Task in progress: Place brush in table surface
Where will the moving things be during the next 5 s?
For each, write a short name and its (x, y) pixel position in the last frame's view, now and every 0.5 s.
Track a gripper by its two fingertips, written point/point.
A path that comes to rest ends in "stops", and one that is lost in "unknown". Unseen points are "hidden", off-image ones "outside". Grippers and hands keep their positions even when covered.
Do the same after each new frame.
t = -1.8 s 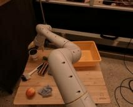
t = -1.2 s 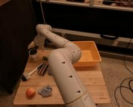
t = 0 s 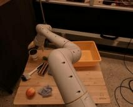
robot's right gripper: (29, 48)/(42, 51) (29, 48)/(42, 51) (29, 48)/(42, 51) (29, 49)/(42, 51) (29, 49)/(42, 51) (29, 49)/(42, 51) (29, 49)/(42, 50) (32, 51)/(42, 48) (32, 53)/(38, 48) (30, 57)/(34, 49) (29, 62)/(33, 52)

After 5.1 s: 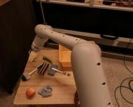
white dish brush with black bristles: (31, 73) (31, 73) (31, 73) (31, 73) (31, 73) (31, 73) (30, 73) (29, 72) (29, 72) (31, 67) (31, 61)
robot's right gripper: (29, 62)/(33, 52) (31, 64)/(30, 53) (35, 66)/(28, 56) (32, 69)/(25, 59) (33, 73)/(24, 64) (32, 73)/(24, 64) (32, 75)/(23, 68) (26, 75)/(22, 72) (23, 74)/(21, 73) (28, 68)/(26, 66) (28, 57)/(26, 55)

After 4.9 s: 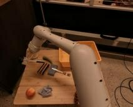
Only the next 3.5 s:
white dish brush with black bristles: (30, 61) (35, 59) (39, 58) (49, 68) (59, 79) (64, 84) stops
robot's right gripper: (28, 59)/(26, 58) (30, 49)/(29, 47) (38, 52)/(36, 50) (49, 67)/(47, 64) (57, 77)/(56, 74) (61, 81)/(60, 79) (63, 84)/(58, 76) (62, 85)/(57, 75)

